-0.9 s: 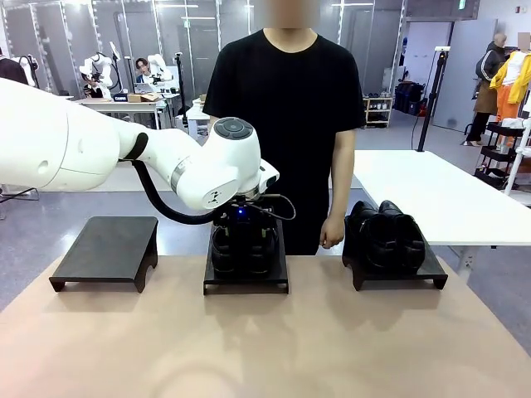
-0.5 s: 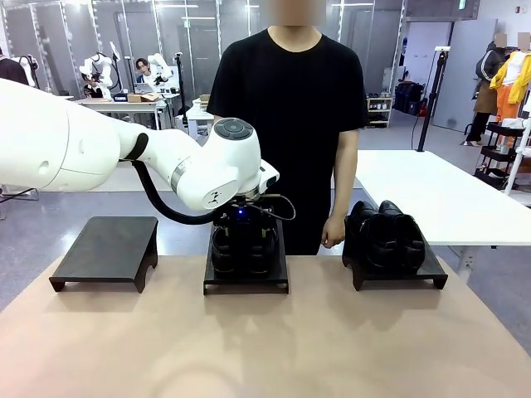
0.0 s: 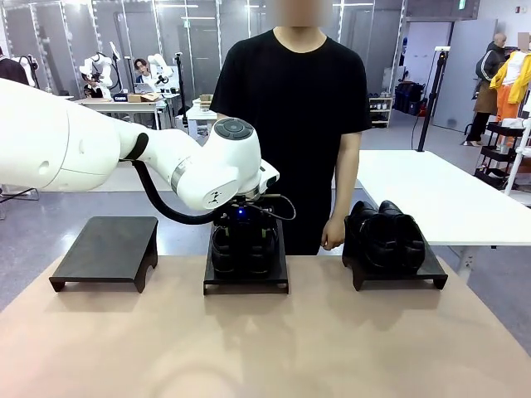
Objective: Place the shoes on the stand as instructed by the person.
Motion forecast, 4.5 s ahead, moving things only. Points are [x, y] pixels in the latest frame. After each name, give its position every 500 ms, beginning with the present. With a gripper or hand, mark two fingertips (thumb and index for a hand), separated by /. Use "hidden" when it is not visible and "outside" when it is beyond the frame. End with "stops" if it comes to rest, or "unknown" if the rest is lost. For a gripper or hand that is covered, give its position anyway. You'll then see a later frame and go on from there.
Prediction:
human hand on the left: outside [231, 240]/[226, 245] [226, 238]/[221, 243] [208, 242]/[204, 245] [197, 249]/[192, 252] [187, 251]/[183, 255] [198, 252]/[193, 255] [207, 252]/[202, 254] [209, 251]/[204, 253] [210, 249]/[206, 252]
human hand on the right: [322, 245]/[327, 250] [319, 245]/[323, 249] [314, 243]/[319, 247] [301, 245]/[306, 248] [285, 250]/[290, 254] [285, 251]/[289, 255] [293, 252]/[298, 255] [301, 253]/[307, 255] [305, 253]/[311, 255] [309, 252]/[315, 255]
robot's left gripper: [263, 235]/[230, 232] [264, 218]/[231, 215] [225, 211]/[190, 211] [148, 199]/[123, 214] [48, 209]/[46, 236] outside outside stops

